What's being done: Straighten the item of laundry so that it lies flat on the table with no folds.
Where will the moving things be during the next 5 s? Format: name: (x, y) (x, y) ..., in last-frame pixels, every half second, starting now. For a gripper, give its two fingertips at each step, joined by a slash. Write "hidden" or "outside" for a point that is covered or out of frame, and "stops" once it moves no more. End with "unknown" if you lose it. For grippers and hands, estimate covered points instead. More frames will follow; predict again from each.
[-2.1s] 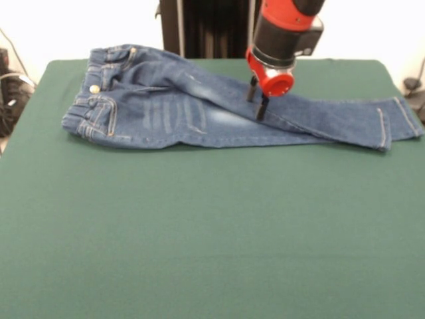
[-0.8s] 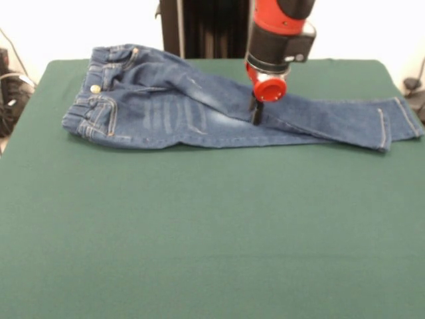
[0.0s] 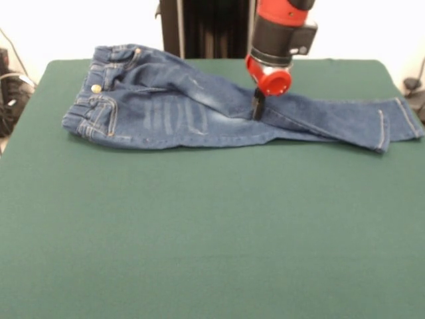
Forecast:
red and black robot gripper: (254, 114)/(256, 120) (254, 113)/(259, 117) (256, 111)/(261, 114) (257, 109)/(263, 111) (257, 108)/(263, 110) (255, 107)/(265, 110) (256, 105)/(271, 108) (257, 104)/(278, 105) (257, 104)/(278, 105) (259, 105)/(276, 106) (266, 107)/(271, 108)

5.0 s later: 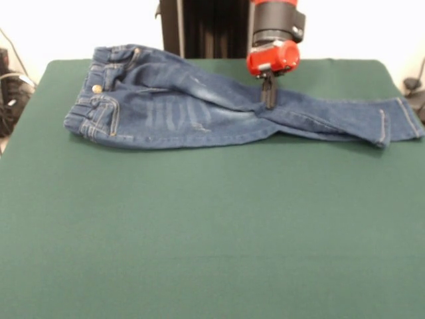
blue denim jeans: (225, 104) (225, 104) (227, 102) (243, 94) (254, 89) stops
red and black robot gripper: (266, 107)/(271, 108) (268, 104)/(273, 105) (280, 86)/(284, 87) (304, 36)/(310, 37) (311, 23)/(317, 24) (312, 21)/(318, 22) (309, 30)/(314, 31) (304, 37)/(311, 39) (291, 39)/(309, 42) (283, 38)/(300, 44) (271, 16)/(287, 24)

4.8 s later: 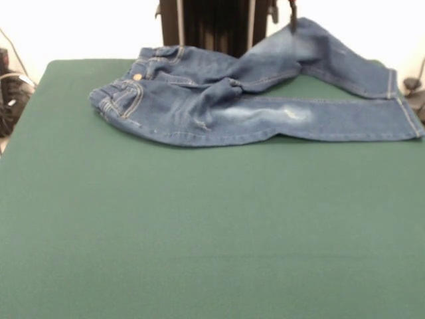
red and black robot gripper: (276, 23)/(294, 33) (260, 1)/(272, 5) (261, 11)/(276, 17) (257, 22)/(268, 28) (239, 35)/(244, 38) (213, 49)/(217, 51) (206, 69)/(210, 72) (207, 87)/(210, 90) (205, 76)/(209, 78) (209, 52)/(215, 54) (218, 51)/(223, 53)

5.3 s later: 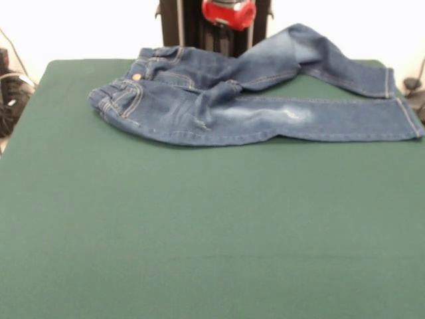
red and black robot gripper: (224, 58)/(228, 60) (218, 59)/(222, 61) (201, 50)/(206, 52) (197, 48)/(202, 50) (199, 48)/(203, 50) (202, 50)/(207, 52) (200, 48)/(204, 50) (199, 49)/(204, 51) (196, 57)/(200, 59) (194, 76)/(198, 79) (206, 83)/(211, 85)

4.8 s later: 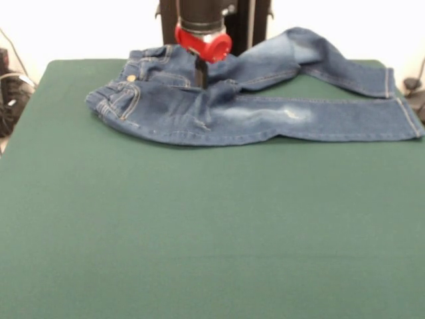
red and black robot gripper: (199, 86)/(204, 89) (213, 79)/(218, 81) (207, 49)/(212, 52) (205, 47)/(211, 49) (205, 47)/(210, 49) (199, 49)/(203, 51) (196, 58)/(201, 60) (195, 62)/(200, 64) (185, 60)/(190, 61) (163, 57)/(168, 59) (167, 57)/(172, 59)

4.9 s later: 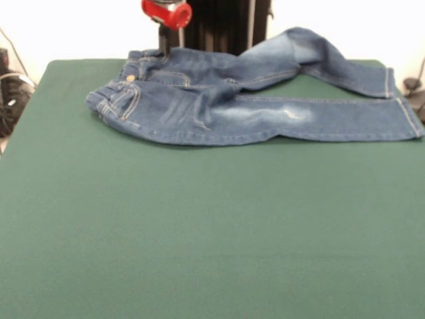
blue denim jeans: (252, 90) (252, 90) (252, 90) (252, 90) (252, 90) (248, 92) (244, 94) (238, 95) (234, 96) stops
red and black robot gripper: (162, 55)/(167, 57) (179, 61)/(184, 62) (181, 62)/(187, 63) (181, 62)/(186, 63) (181, 62)/(186, 63) (172, 62)/(177, 64) (148, 65)/(154, 66) (125, 64)/(130, 65) (117, 64)/(122, 65) (161, 62)/(168, 64) (182, 66)/(188, 68)

